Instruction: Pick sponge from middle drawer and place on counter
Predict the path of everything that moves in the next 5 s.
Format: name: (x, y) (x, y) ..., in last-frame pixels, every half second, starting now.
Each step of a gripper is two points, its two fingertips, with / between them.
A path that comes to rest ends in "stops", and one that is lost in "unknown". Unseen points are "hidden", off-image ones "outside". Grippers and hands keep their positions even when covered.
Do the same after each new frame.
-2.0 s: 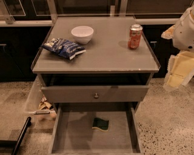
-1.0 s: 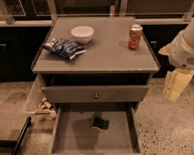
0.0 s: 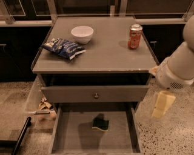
robot gripper: (149, 71)/(156, 117) (143, 80)/(147, 125) (137, 88)/(139, 132) (131, 97)/(129, 139) (122, 107)/(117, 145) (120, 108)/(114, 145) (117, 110)/(111, 146) (113, 110)/(106, 144) (109, 108)/(103, 140) (106, 109)/(100, 139) (104, 110)/(99, 139)

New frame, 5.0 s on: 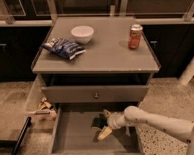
green and yellow sponge: (101, 124) (101, 124) (101, 124) (100, 124) (100, 125) (100, 125) (100, 124) (103, 122) (108, 119) (112, 112) (114, 107)
robot gripper: (104, 110)/(99, 139) (105, 111)/(99, 140) (104, 113)/(99, 138) (102, 116)/(98, 134) (101, 119)/(97, 131) (101, 119)/(98, 130) (102, 118)/(99, 129) (105, 116)/(101, 128) (109, 113)/(106, 125) (113, 106)/(110, 119) (115, 100)/(112, 115)

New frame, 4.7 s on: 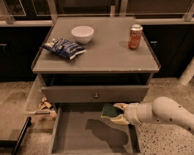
green and yellow sponge: (112, 112) (115, 104) (118, 87) (119, 64) (119, 52) (114, 46) (105, 38) (100, 39) (103, 45) (104, 47) (104, 49)
robot gripper: (113, 105)/(110, 119) (116, 97)/(113, 112) (118, 79)/(115, 95) (121, 56)/(117, 72) (120, 44)/(116, 60) (116, 37)/(112, 54) (106, 30)/(103, 45) (101, 32)/(98, 45) (104, 38)/(102, 49) (105, 39)/(102, 51) (105, 41)/(102, 53)

